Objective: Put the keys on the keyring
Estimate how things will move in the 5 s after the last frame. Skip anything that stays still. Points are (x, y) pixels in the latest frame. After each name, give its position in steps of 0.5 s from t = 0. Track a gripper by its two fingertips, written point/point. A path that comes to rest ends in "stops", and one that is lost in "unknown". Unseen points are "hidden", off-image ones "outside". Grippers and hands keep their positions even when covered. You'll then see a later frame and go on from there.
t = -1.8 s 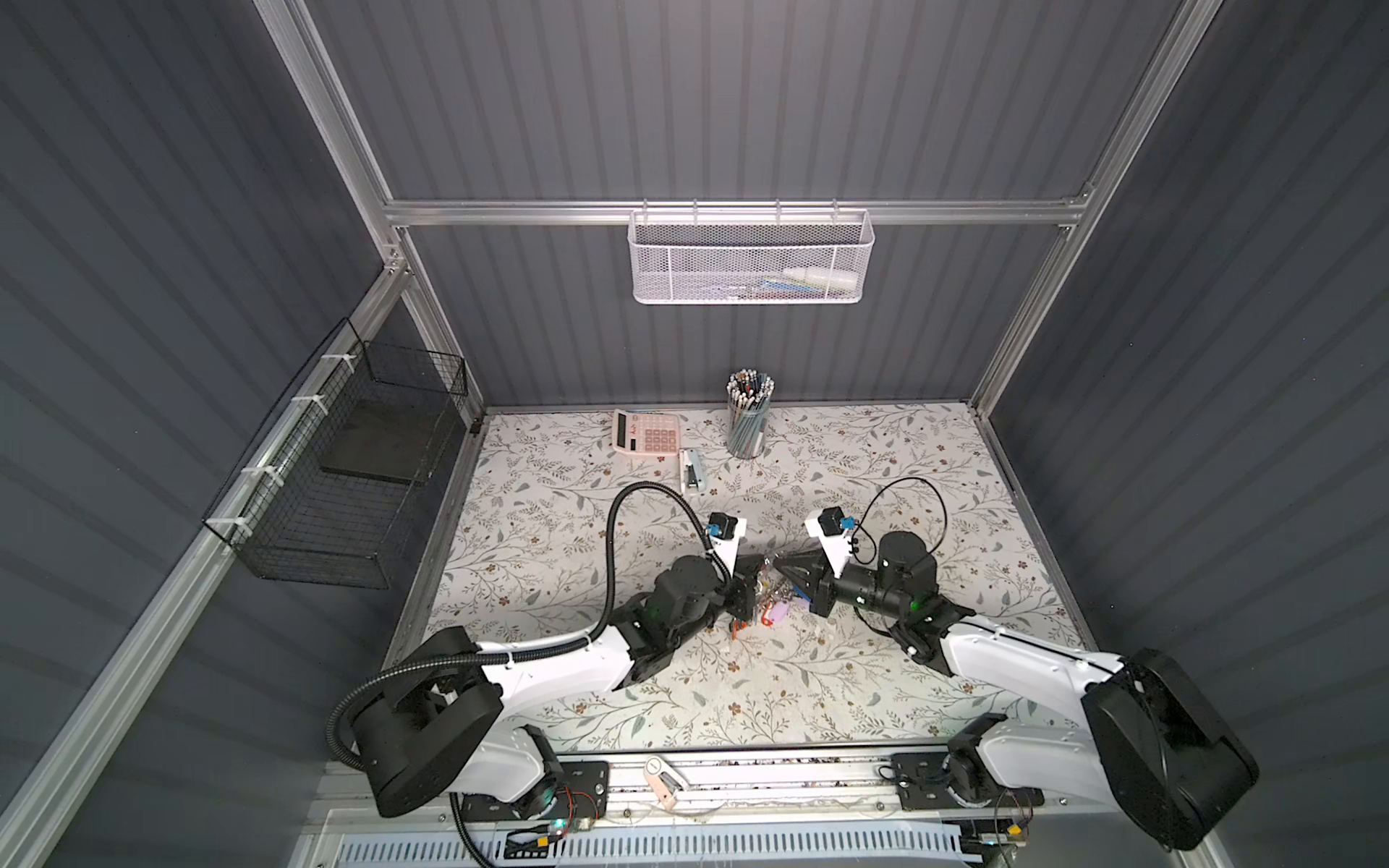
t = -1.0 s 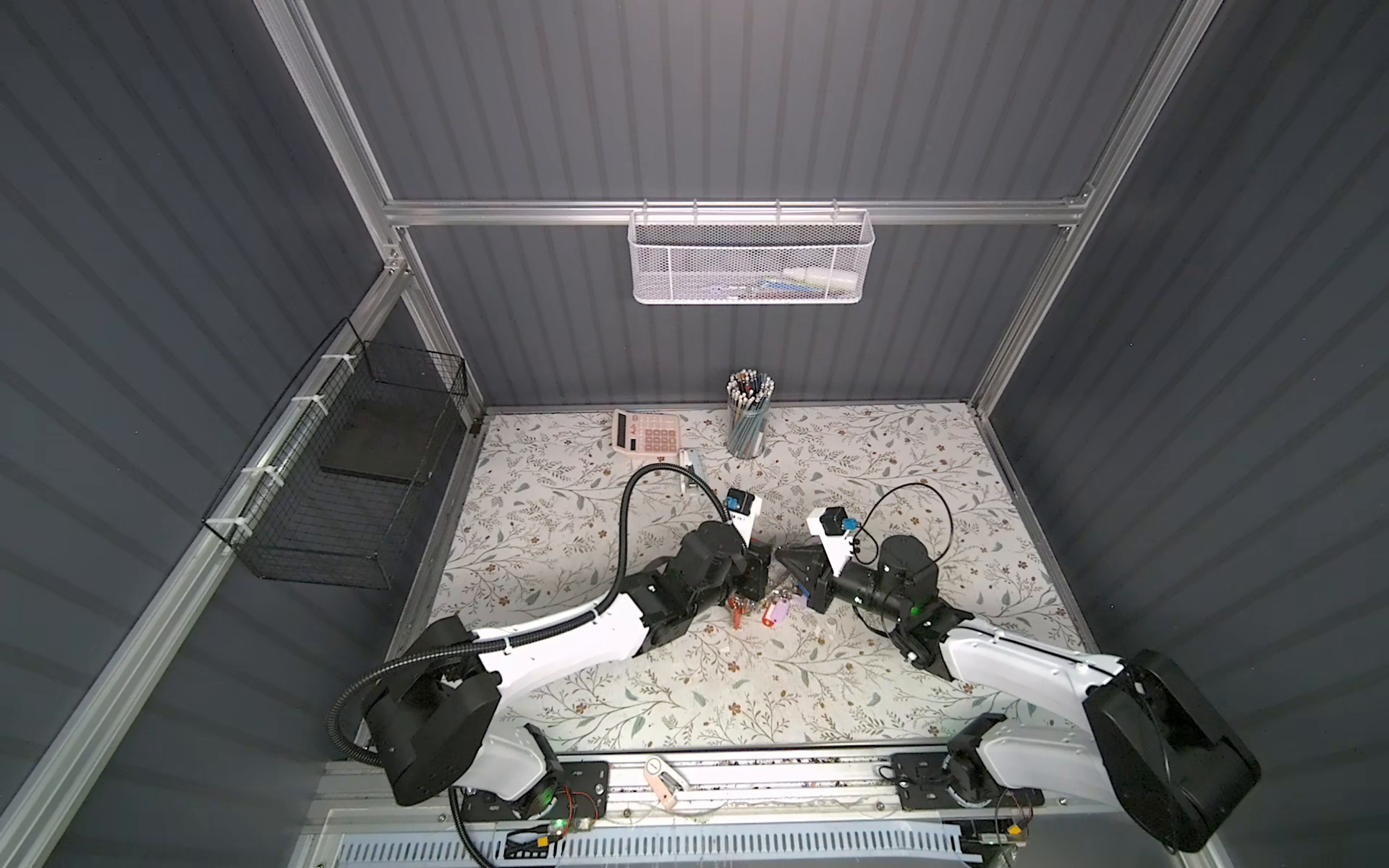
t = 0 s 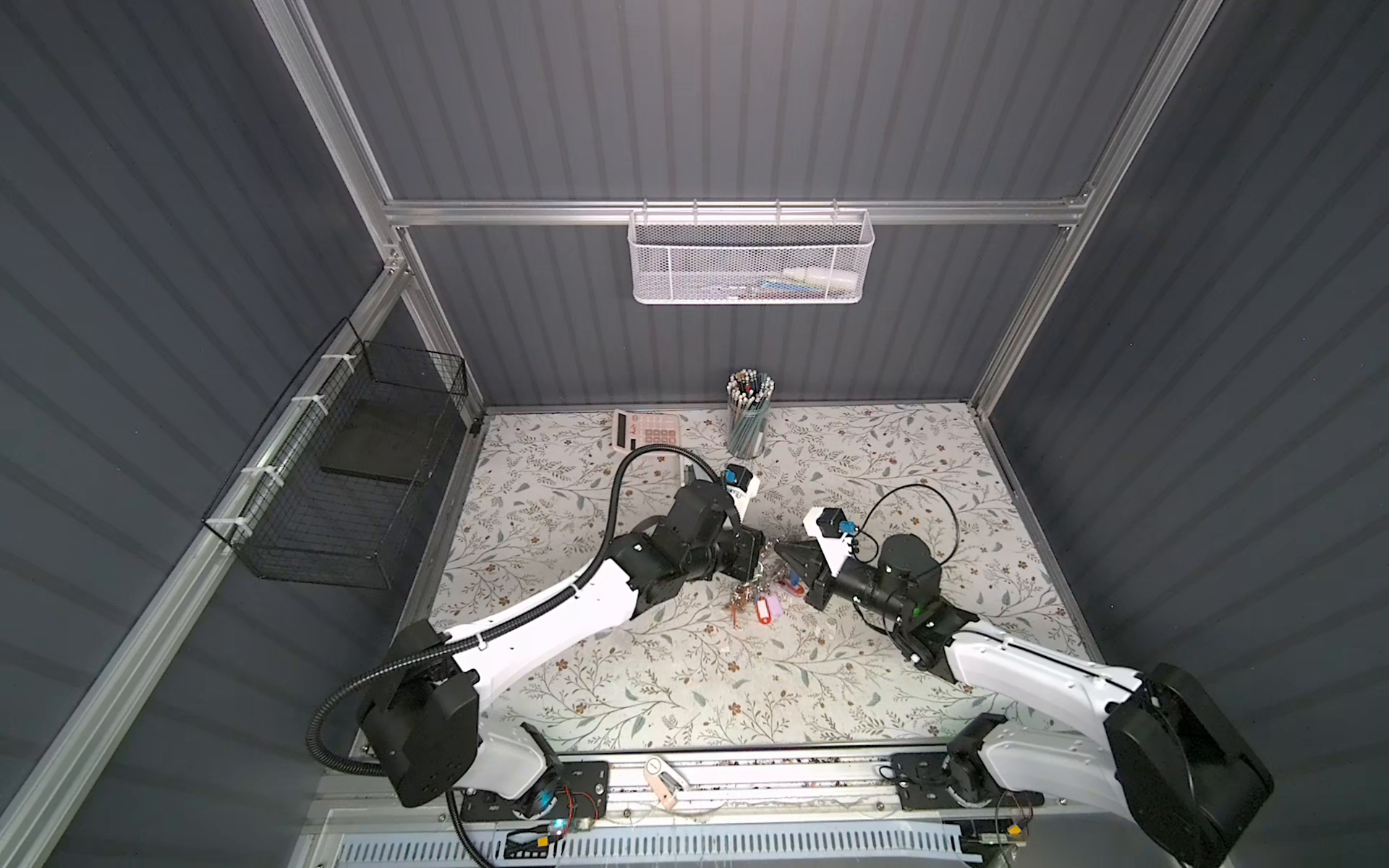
robot's left gripper: (759, 538)/(760, 539) (763, 537)/(764, 538) (762, 536)/(763, 537) (751, 534)/(757, 536) (706, 539)/(722, 541) (703, 524)/(724, 541) (751, 516)/(757, 541) (759, 533)/(760, 551) (765, 541)/(765, 555) stops

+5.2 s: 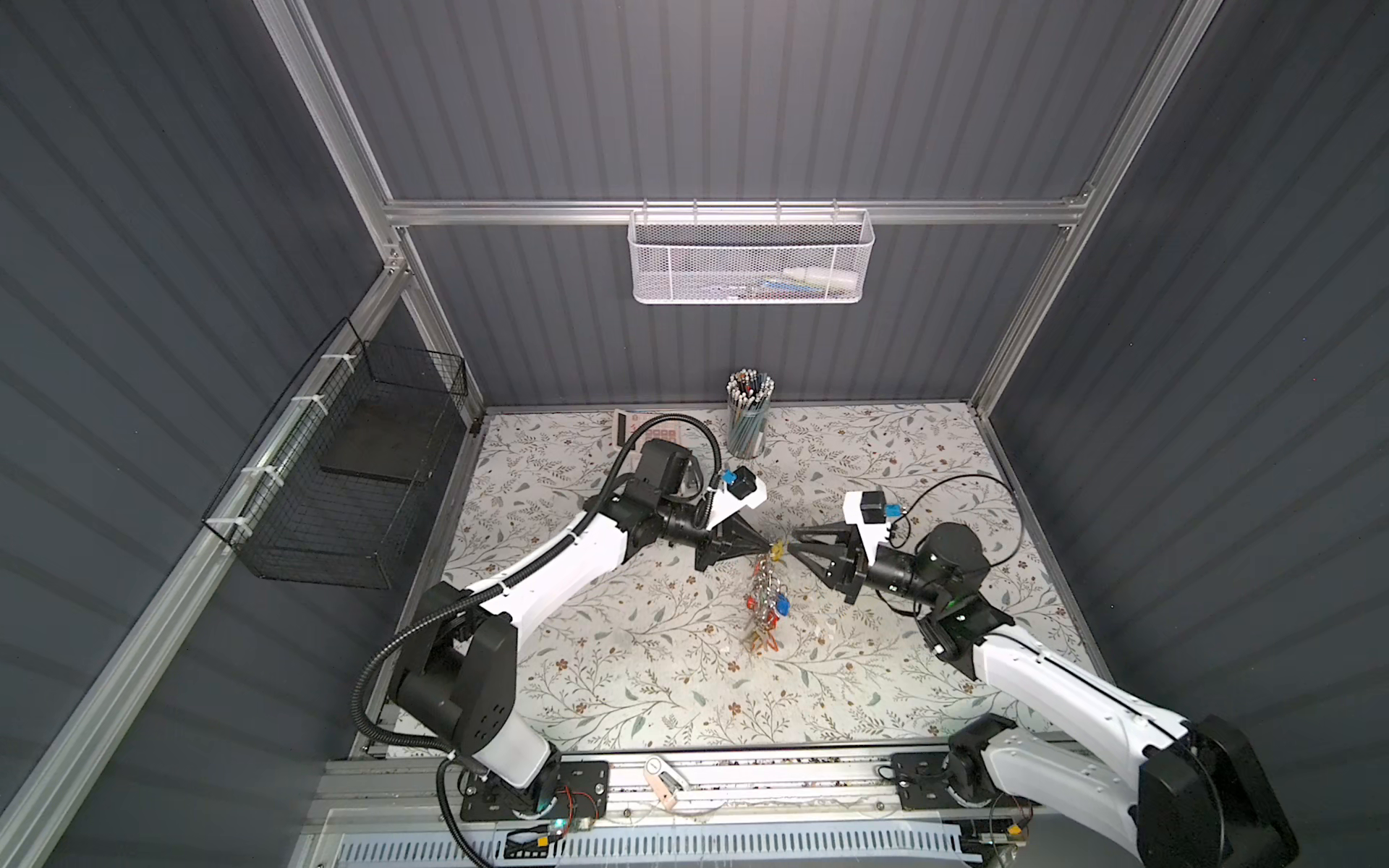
robot's left gripper: (770, 548)/(770, 549) (777, 548)/(777, 549) (774, 549)/(774, 550) (771, 550)/(771, 551) (776, 552)/(775, 553) (774, 552)/(774, 553) (773, 520)/(777, 547) (750, 537)/(767, 560) (761, 543)/(770, 553) (767, 553)/(768, 556) (762, 560)/(762, 560)

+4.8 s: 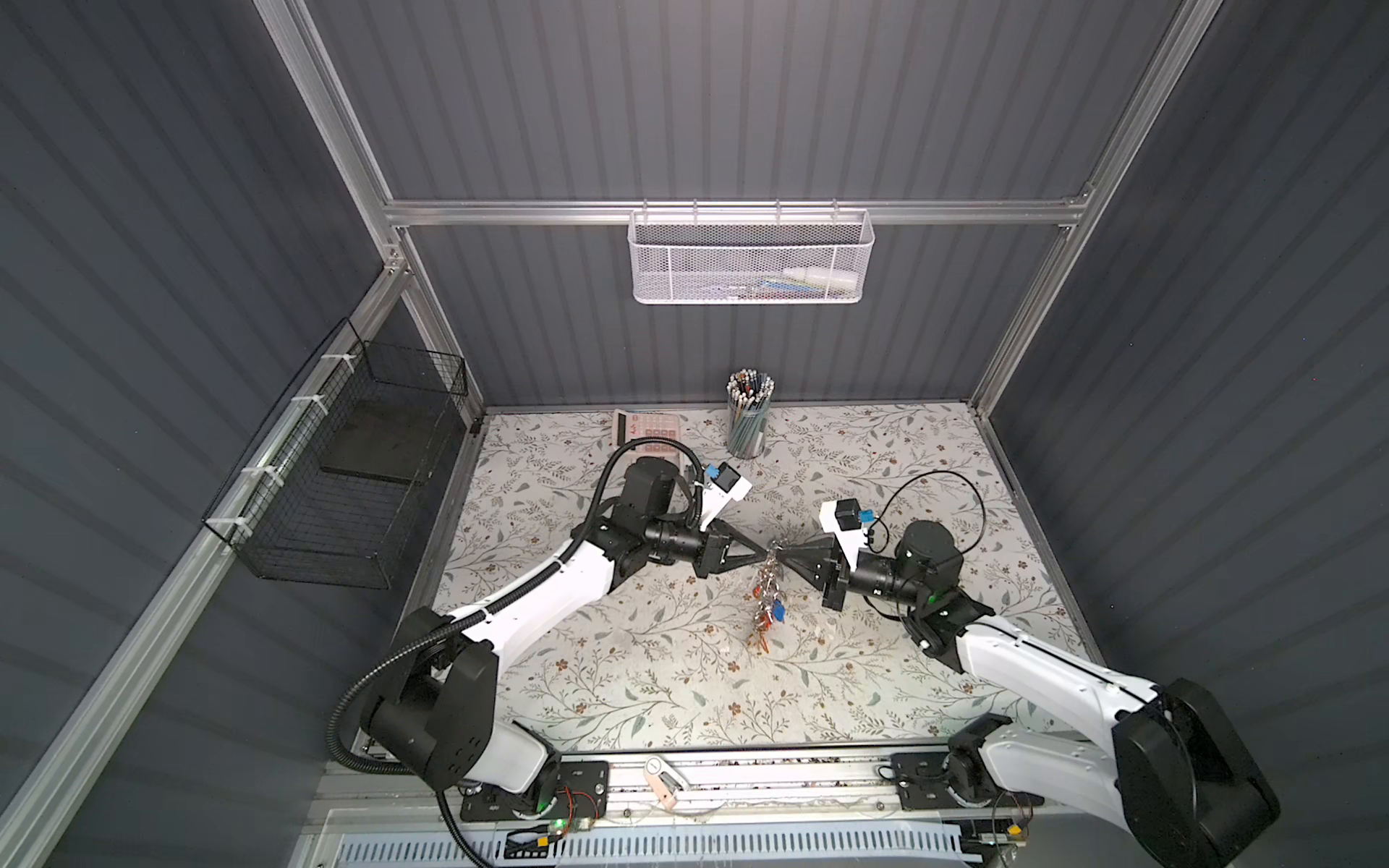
robot's left gripper: (766, 557)/(767, 557) (760, 558)/(761, 558) (764, 556)/(764, 557) (764, 558)/(764, 558) (761, 560)/(766, 563) (717, 538)/(731, 547) (745, 541)/(752, 562) (757, 547)/(761, 569) (761, 551)/(763, 565) stops

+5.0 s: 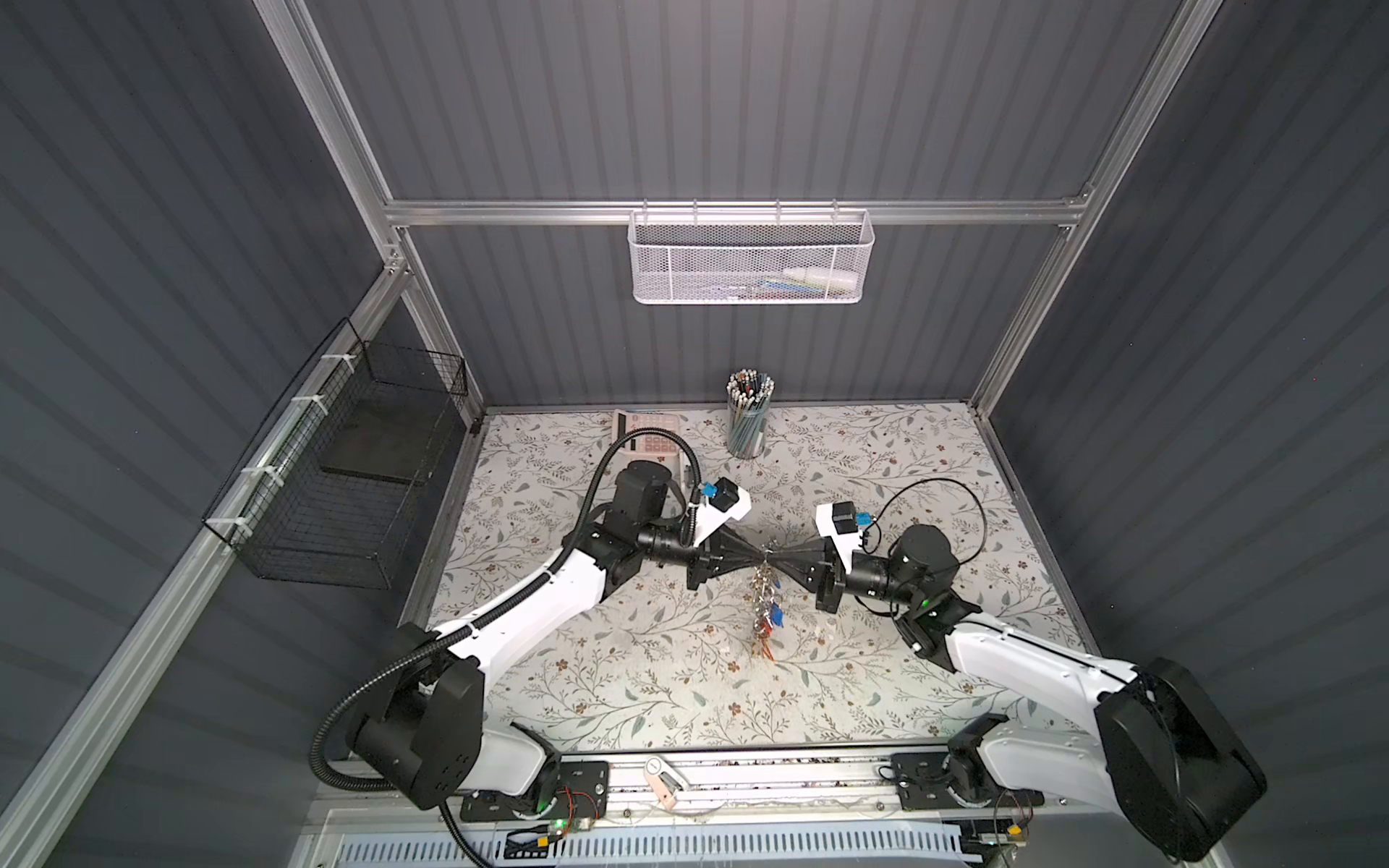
robot's left gripper: (763, 558)/(763, 560) (762, 557)/(762, 558) (753, 561)/(753, 562) (754, 555)/(754, 556) (762, 558)/(762, 559) (763, 558)/(763, 559) (763, 559)/(763, 559) (723, 517)/(732, 541) (748, 539)/(758, 564) (759, 544)/(764, 566) (765, 557)/(767, 568)

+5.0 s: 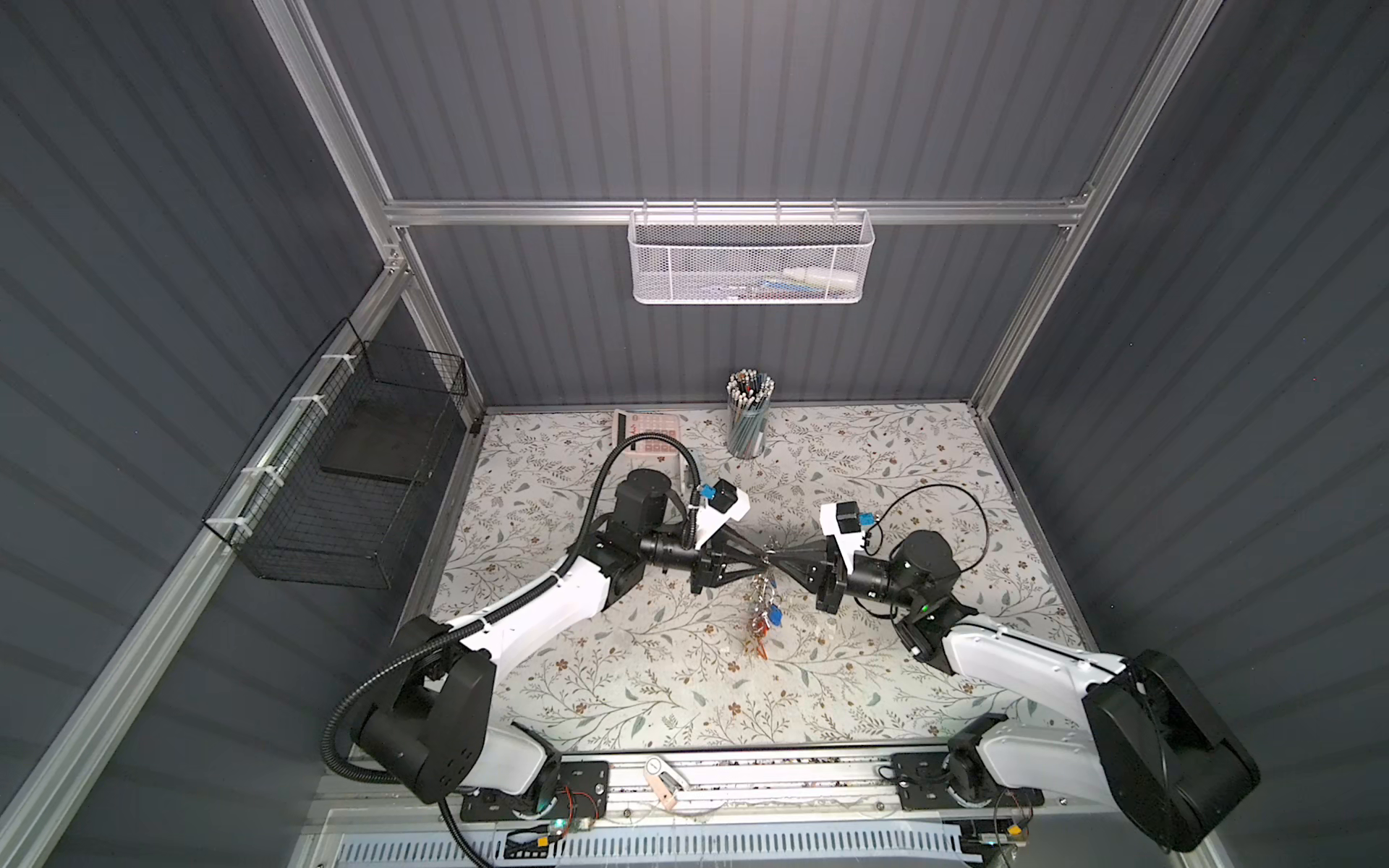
robot's left gripper: (765, 557)/(767, 568) (768, 560)/(768, 562) (766, 558)/(766, 559) (766, 551)/(766, 552) (762, 551)/(762, 552) (769, 552)/(769, 553) (769, 552)/(769, 553) (769, 550)/(769, 552) (734, 516)/(739, 541) (753, 534)/(756, 551) (763, 549)/(764, 557)

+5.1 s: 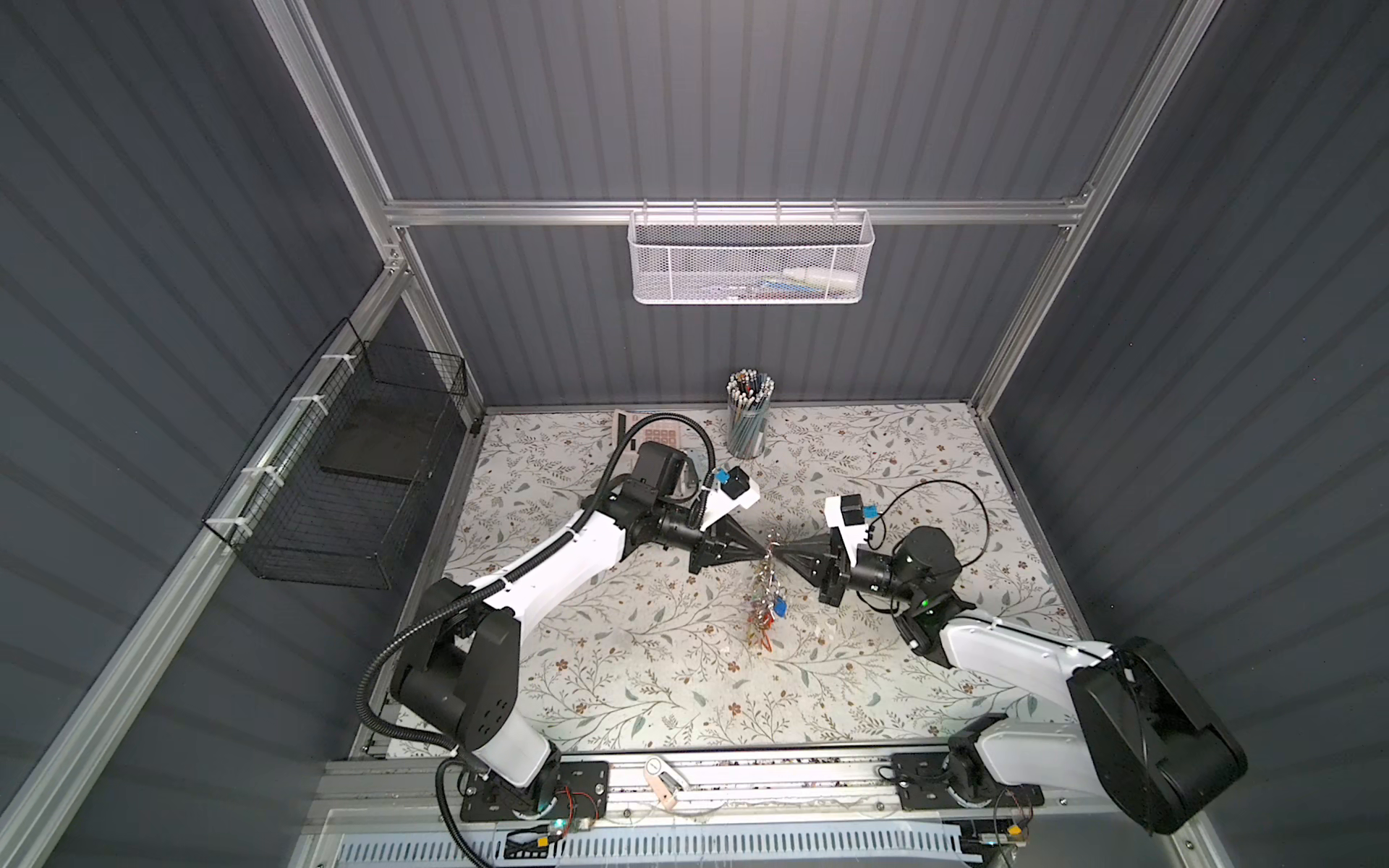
robot's left gripper: (765, 555)/(765, 556) (767, 559)/(767, 559) (756, 557)/(761, 575) (753, 528)/(760, 549) (761, 536)/(764, 552) (764, 542)/(765, 558) stops

